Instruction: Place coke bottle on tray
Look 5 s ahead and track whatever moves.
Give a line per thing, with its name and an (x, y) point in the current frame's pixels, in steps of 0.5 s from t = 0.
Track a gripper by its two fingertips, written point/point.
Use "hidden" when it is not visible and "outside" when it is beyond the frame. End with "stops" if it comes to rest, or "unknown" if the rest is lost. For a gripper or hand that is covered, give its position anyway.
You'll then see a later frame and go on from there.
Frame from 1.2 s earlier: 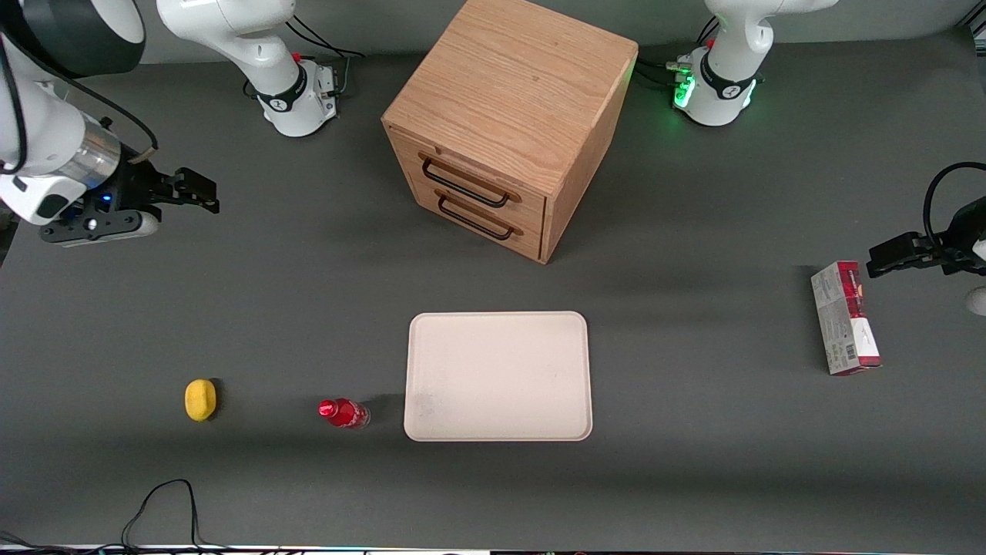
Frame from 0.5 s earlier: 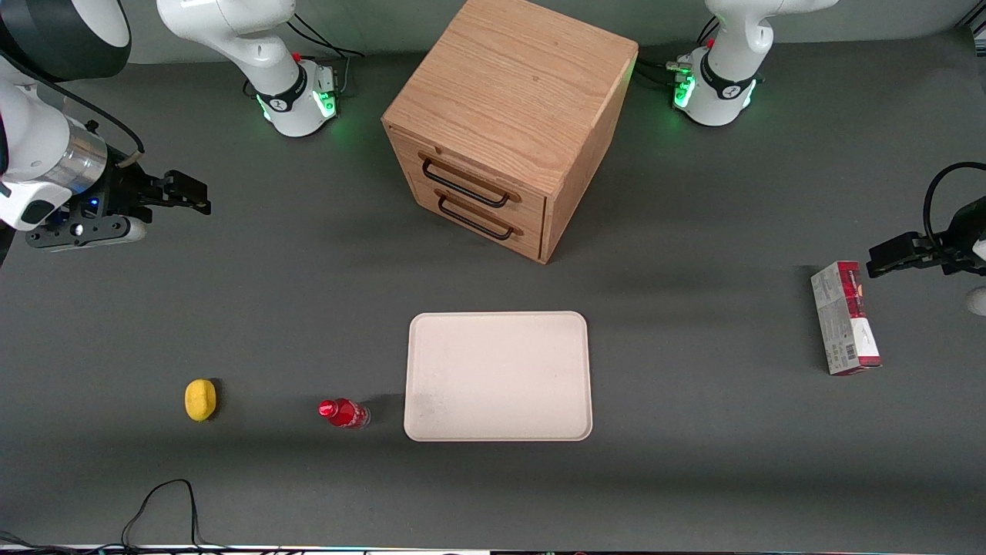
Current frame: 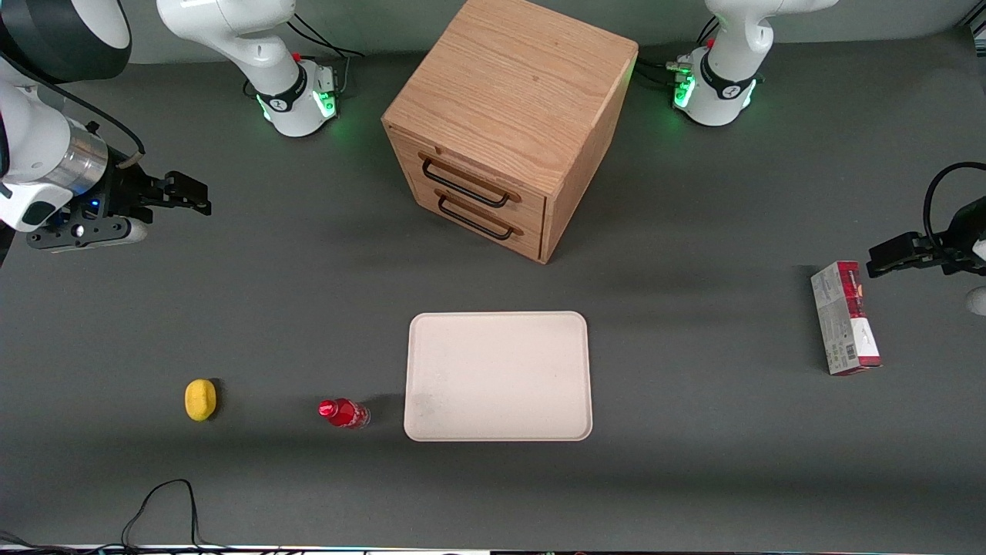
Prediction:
red coke bottle: (344, 413) (344, 413) (344, 413) (344, 413) (344, 413) (344, 413) (344, 413) (343, 412) (316, 375) (268, 314) (270, 272)
gripper: (154, 218)/(208, 210) (179, 264)/(236, 262) (268, 346)/(320, 350) (298, 388)/(347, 392) (310, 398)/(357, 402) (307, 400)/(354, 403) (315, 402)/(348, 404) (324, 403)/(340, 404) (301, 369)/(317, 370) (239, 297)/(257, 297) (239, 248)/(256, 247)

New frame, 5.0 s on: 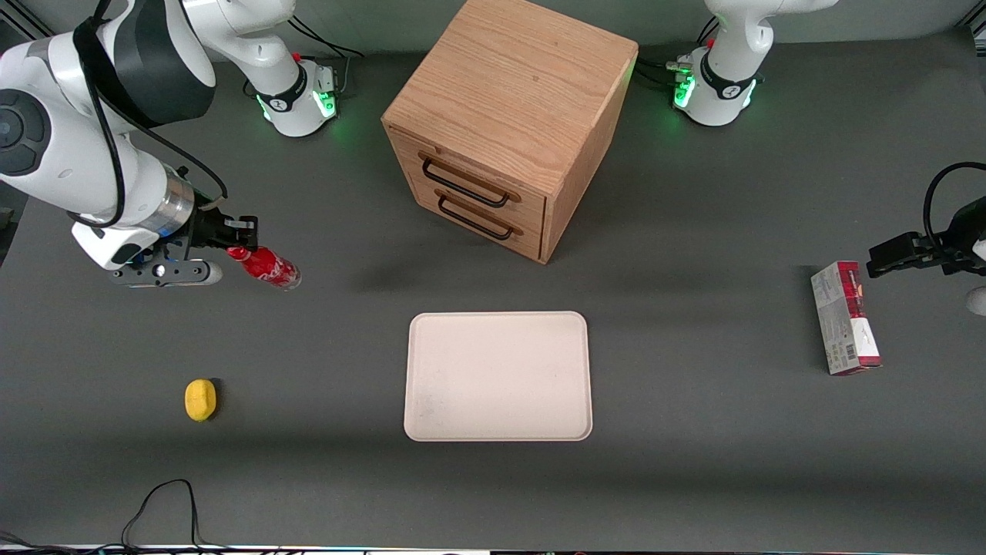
red coke bottle: (265, 267) (334, 333) (380, 377) (396, 392) (409, 401) stops
gripper: (237, 247)/(254, 246) (308, 315)/(325, 318) (359, 361)/(374, 366) (381, 377)/(396, 383) (394, 381)/(408, 388) (400, 382)/(414, 389) (387, 381)/(425, 398) (381, 381)/(424, 400) (321, 352)/(372, 361) (187, 258)/(241, 254) (170, 207)/(222, 199)

